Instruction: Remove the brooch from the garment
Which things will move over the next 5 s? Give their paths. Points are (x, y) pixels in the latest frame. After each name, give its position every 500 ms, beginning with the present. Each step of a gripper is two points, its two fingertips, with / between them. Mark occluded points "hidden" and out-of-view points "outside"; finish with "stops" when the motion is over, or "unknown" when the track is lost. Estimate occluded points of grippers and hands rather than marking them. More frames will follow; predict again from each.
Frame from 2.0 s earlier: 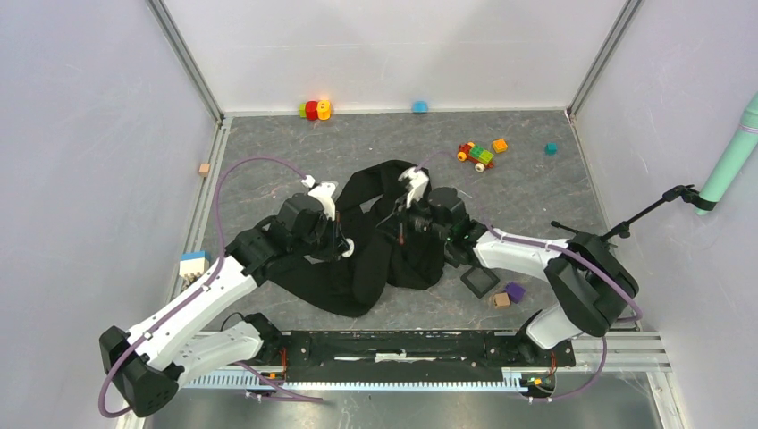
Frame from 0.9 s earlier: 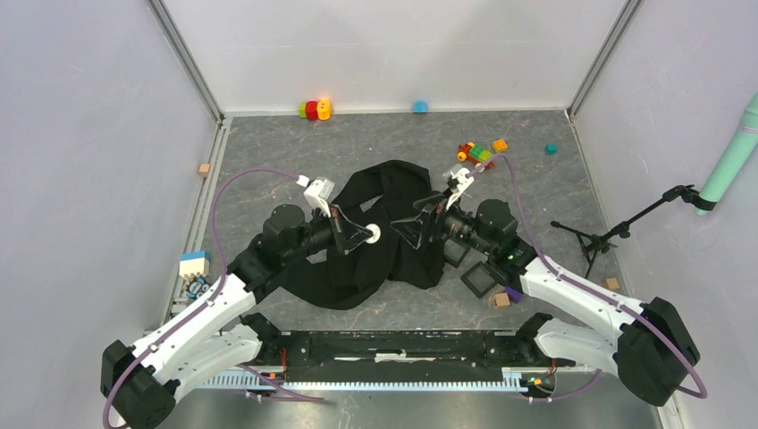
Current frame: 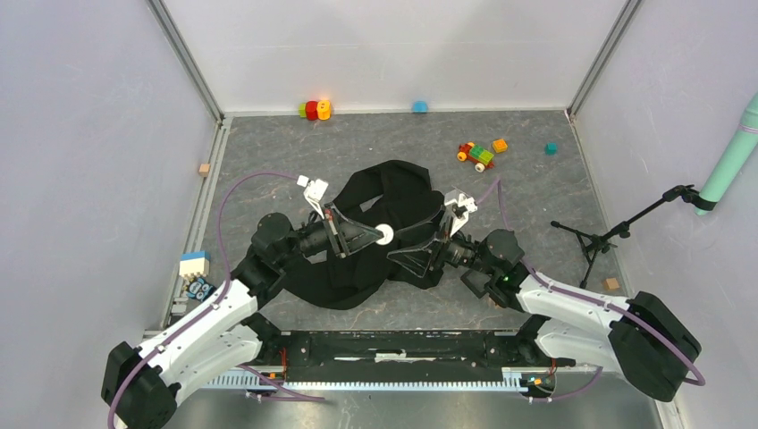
black garment: (362, 238) (362, 238) (362, 238) (362, 238) (362, 238) (362, 238) (358, 228) (352, 214) stops
round white brooch: (384, 233) (385, 241) (384, 242) (379, 240) (372, 239) (378, 255) (362, 249) (344, 230) (365, 236) stops
robot's left gripper: (382, 232)/(382, 232) (384, 240)/(384, 240) (384, 241)/(384, 241) (381, 238)/(381, 238) (372, 240)/(372, 240) (374, 240)/(374, 240) (365, 248)/(365, 248) (342, 226)/(342, 226) (366, 235)/(366, 235) stops
robot's right gripper: (388, 252)/(395, 232) (387, 245)/(392, 229) (386, 242)/(389, 233) (382, 237)/(383, 233) (382, 235)/(385, 230) (399, 234)/(417, 222) (443, 247)/(474, 237) (453, 260)/(481, 251) (447, 254)/(474, 244) (436, 251)/(460, 241) (434, 262)/(457, 247)

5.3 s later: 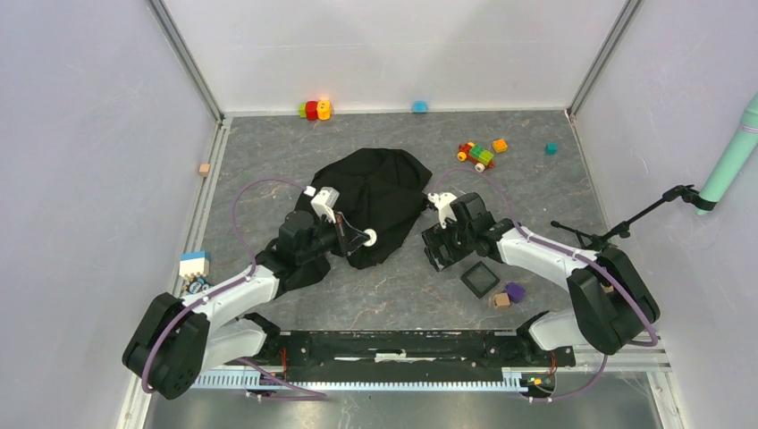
round white brooch: (370, 237) (371, 238) (382, 251) (395, 256) (400, 263) hidden hidden hidden hidden hidden hidden
small black square box: (441, 252) (441, 254) (420, 254) (419, 254) (420, 255) (417, 257) (414, 258) (413, 260) (417, 261) stops
robot's left gripper: (368, 236)/(368, 236) (369, 237)/(369, 237) (382, 249)/(382, 249) (396, 254)/(396, 254) (399, 263)/(399, 263) (392, 258)/(392, 258) (378, 243)/(378, 243) (380, 233)/(380, 233) (389, 235)/(389, 235) (398, 246)/(398, 246) (408, 249)/(408, 249)
robot's right gripper: (431, 260)/(456, 244) (433, 261)/(452, 247) (414, 258)/(430, 250) (410, 258)/(426, 251) (413, 258)/(429, 251) (414, 259)/(430, 255) (412, 256)/(426, 254) (412, 256)/(424, 255) (423, 253)/(435, 253) (421, 257)/(432, 258) (420, 256)/(430, 258)

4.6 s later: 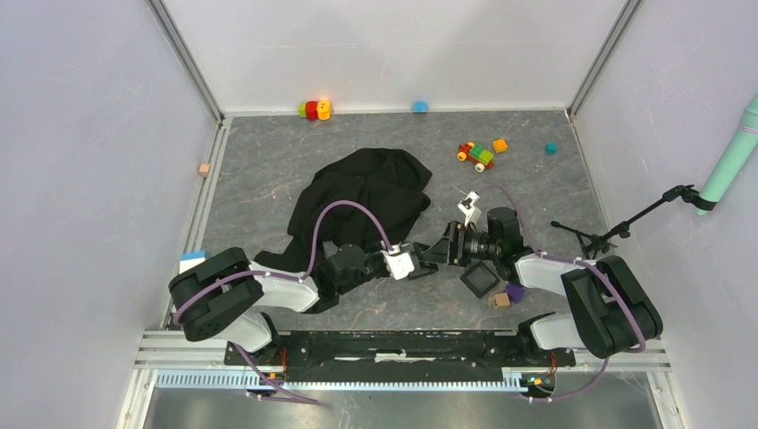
small black square box: (422, 262) (420, 260) (419, 258) (422, 256) (428, 253) (451, 238) (476, 218) (487, 211) stops
robot's left gripper: (403, 244)/(403, 244) (408, 249)/(408, 249) (413, 254)/(413, 254) (417, 255)/(419, 265) (414, 253)/(417, 272) (405, 238)/(419, 262) (379, 231)/(399, 249) (342, 219)/(367, 223) (311, 208)/(338, 203) (312, 209)/(336, 201) (342, 223)/(358, 219)
robot's right gripper: (421, 257)/(431, 258) (420, 254)/(430, 256) (419, 251)/(428, 253) (419, 250)/(428, 253) (424, 249)/(434, 252) (447, 233)/(464, 235) (472, 214)/(495, 216) (471, 205)/(503, 205) (407, 204)/(431, 195) (437, 181)/(437, 181) (414, 172)/(436, 168)

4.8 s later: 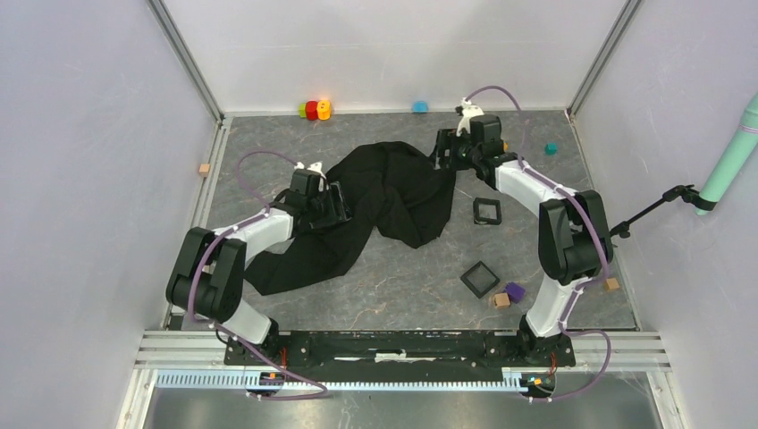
black garment: (354, 216) (356, 220) (358, 223) (360, 246) stops
round blue brooch with white back: hidden hidden (358, 188) (367, 245) (364, 244) (365, 244) (378, 247) (396, 265) (391, 256) (382, 263) (380, 260)
robot's left gripper: (334, 219)/(352, 214) (354, 245)/(367, 244) (334, 236)/(351, 235) (320, 238)/(345, 233) (328, 242)/(354, 236) (336, 252)/(358, 246) (335, 227)/(361, 223) (360, 235)/(362, 235) (358, 158)/(362, 157) (337, 211)/(367, 209) (328, 235)/(356, 233)
robot's right gripper: (430, 159)/(454, 157) (378, 197)/(395, 188) (371, 213)/(371, 212) (385, 286)/(390, 279) (392, 266)/(406, 251) (375, 248)/(386, 239) (388, 260)/(388, 260) (406, 289)/(406, 289) (394, 274)/(394, 274) (398, 287)/(406, 277) (384, 267)/(396, 253)

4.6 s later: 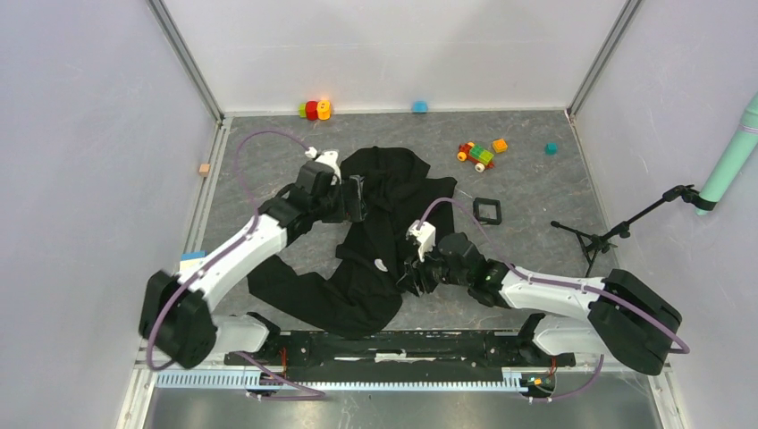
round blue brooch with white back: (380, 264) (381, 258) (381, 252) (381, 247) (375, 254) (371, 262) (370, 265) (368, 266) (364, 253) (361, 241) (360, 241)
robot's left gripper: (334, 210)/(364, 209) (337, 239)/(361, 237) (359, 247)/(378, 246) (365, 244)/(377, 241) (370, 256)/(381, 253) (366, 258)/(368, 257) (366, 260)/(366, 260) (363, 261)/(363, 261) (357, 247)/(357, 247) (357, 239)/(357, 239) (356, 240)/(356, 240)
robot's right gripper: (397, 283)/(406, 272) (384, 266)/(397, 253) (392, 259)/(392, 259) (387, 251)/(387, 251) (379, 264)/(379, 264) (378, 264)/(378, 264) (380, 264)/(380, 264) (377, 264)/(378, 263) (369, 263)/(377, 259) (366, 248)/(367, 248) (365, 242)/(368, 243)

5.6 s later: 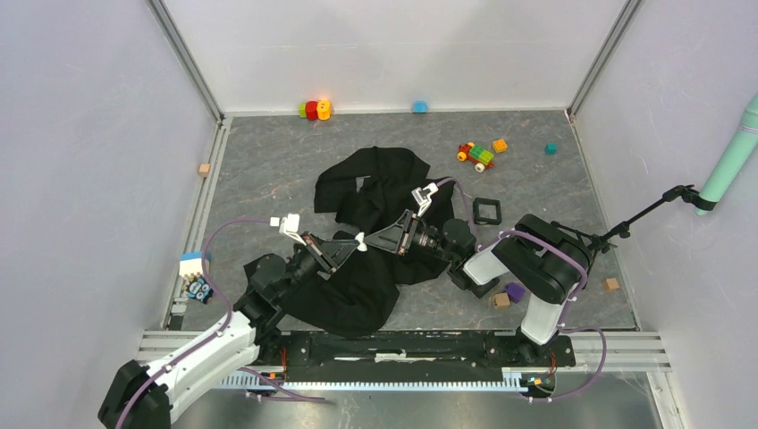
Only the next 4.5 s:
robot's right gripper: (365, 238)/(366, 238) (365, 238)/(365, 238) (364, 240)/(364, 240) (365, 242)/(367, 241) (367, 251)/(370, 249) (370, 248)/(370, 248) (377, 227)/(386, 222) (380, 240)/(386, 232) (376, 240)/(377, 234) (374, 238)/(374, 233)

